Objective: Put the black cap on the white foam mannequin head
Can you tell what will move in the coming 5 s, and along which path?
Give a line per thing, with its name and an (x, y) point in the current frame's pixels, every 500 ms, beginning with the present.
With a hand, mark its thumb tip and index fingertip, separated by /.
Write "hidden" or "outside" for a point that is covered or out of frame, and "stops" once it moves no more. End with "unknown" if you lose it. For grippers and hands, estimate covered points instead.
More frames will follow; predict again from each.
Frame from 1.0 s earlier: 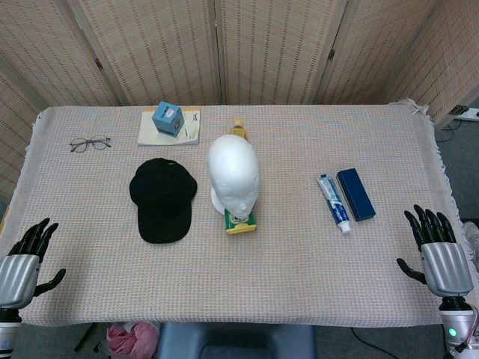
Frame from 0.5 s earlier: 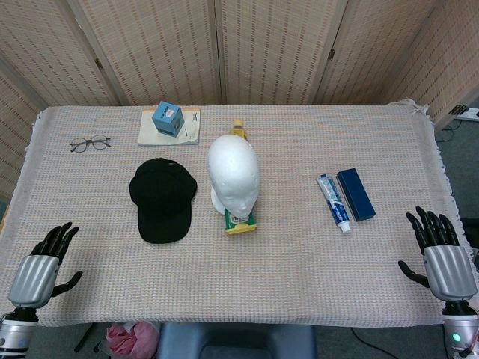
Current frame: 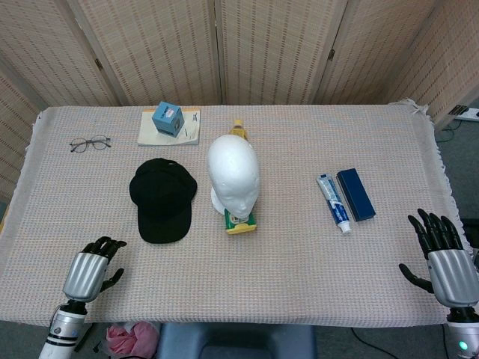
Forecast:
black cap: (163, 198) (163, 198) (163, 198) (163, 198) (163, 198) (163, 198) (164, 195) (162, 184) (153, 178) (138, 163) (132, 144)
left robot hand: (122, 270)/(125, 244) (141, 262)/(142, 238) (150, 253)/(151, 232) (158, 248)/(160, 228) (158, 241)/(159, 224) (158, 235)/(159, 221) (158, 229)/(159, 219) (150, 217)/(150, 208) (134, 208)/(132, 199) (110, 196)/(105, 186) (100, 182)/(93, 171)

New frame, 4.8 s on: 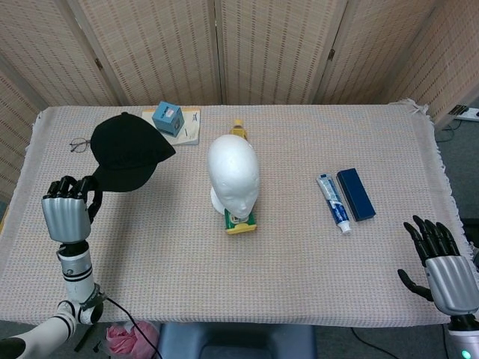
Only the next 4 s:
black cap: (129, 152) (135, 132) (182, 123) (216, 134) (233, 155) (234, 172) (228, 179) stops
left robot hand: (99, 188)/(93, 178) (101, 173)/(94, 161) (144, 158)/(140, 147) (180, 162)/(178, 150) (203, 183)/(204, 172) (208, 201)/(210, 192) (196, 205)/(196, 194) (193, 218)/(195, 191) (174, 218)/(174, 187)
right robot hand: (400, 271)/(405, 224) (400, 270)/(404, 224) (399, 271)/(403, 225) (405, 275)/(410, 227) (409, 278)/(415, 230) stops

